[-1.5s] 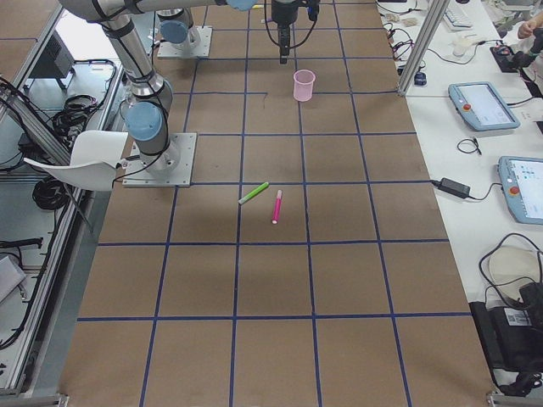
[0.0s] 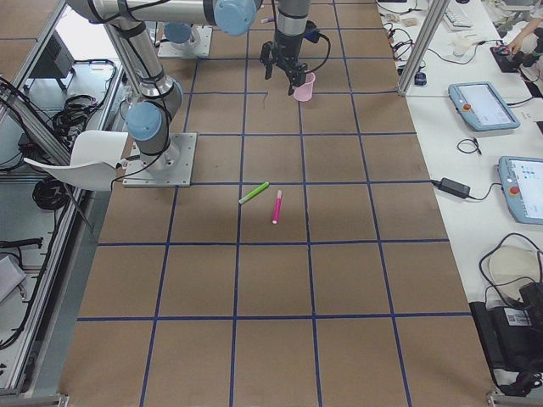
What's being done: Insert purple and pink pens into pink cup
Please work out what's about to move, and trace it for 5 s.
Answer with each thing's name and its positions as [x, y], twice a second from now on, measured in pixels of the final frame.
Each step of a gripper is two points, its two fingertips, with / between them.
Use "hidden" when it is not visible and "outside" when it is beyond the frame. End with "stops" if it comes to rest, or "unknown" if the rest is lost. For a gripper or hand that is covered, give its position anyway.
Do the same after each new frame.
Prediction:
pink pen: [277, 207] [277, 207] [277, 207] [277, 207] [277, 207] [277, 207] [278, 208] [281, 198] [287, 170] [294, 142] [299, 106]
purple pen: [272, 19] [272, 19] [272, 19] [272, 19] [272, 19] [273, 19] [273, 19] [275, 17] [280, 11] [285, 6] hidden
robot's left gripper: outside outside outside outside/[288, 3] [281, 6]/[287, 13] [279, 11]/[286, 18] [279, 15]/[284, 20] [279, 17]/[282, 20] [281, 18]/[282, 19] [292, 4]/[293, 6] outside
robot's right gripper: [268, 80]/[289, 95] [263, 147]/[289, 157] [262, 191]/[287, 192] [267, 208]/[290, 207] [271, 215]/[288, 213] [272, 216]/[286, 214] [277, 216]/[282, 215] [278, 216]/[282, 215] [286, 205]/[290, 205] [296, 152]/[300, 151] [303, 106]/[308, 105]

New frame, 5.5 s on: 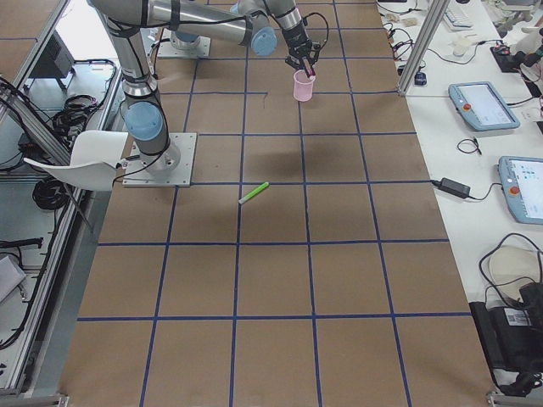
pink pen: [305, 67] [305, 68] [304, 70] [302, 72] [301, 77] [302, 83] stops
purple pen: hidden hidden hidden hidden hidden hidden hidden hidden hidden [311, 13] [312, 27]
robot's left gripper: outside outside outside outside outside outside outside outside outside [321, 4]/[322, 6] [321, 19]/[323, 20]
robot's right gripper: [309, 77]/[314, 75] [308, 75]/[312, 73] [306, 77]/[310, 75] [303, 76]/[306, 74] [302, 78]/[306, 75] [298, 77]/[312, 69] [309, 69]/[324, 60] [315, 70]/[331, 66] [293, 67]/[307, 71] [289, 54]/[299, 67] [292, 47]/[296, 63]

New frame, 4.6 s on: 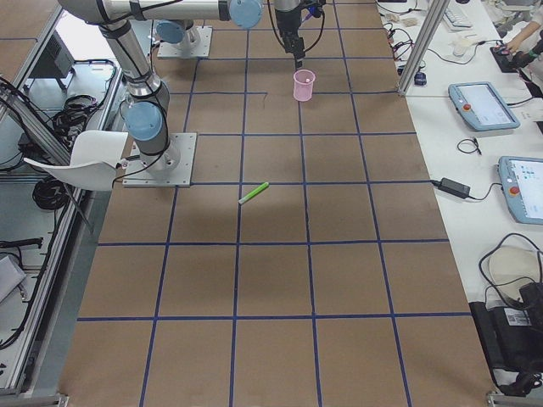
purple pen: [311, 13] [312, 29] [313, 45] [313, 55] [312, 60] [311, 65] [310, 68] [308, 75] [305, 82] stops
robot's left gripper: [321, 5]/[323, 7] [320, 21]/[322, 22] [322, 37]/[324, 38] [321, 45]/[323, 46] [320, 49]/[322, 50] [319, 52]/[321, 53] [318, 55]/[320, 56] [317, 57]/[319, 59] [314, 54]/[321, 61] [316, 45]/[325, 53] [312, 30]/[319, 39]

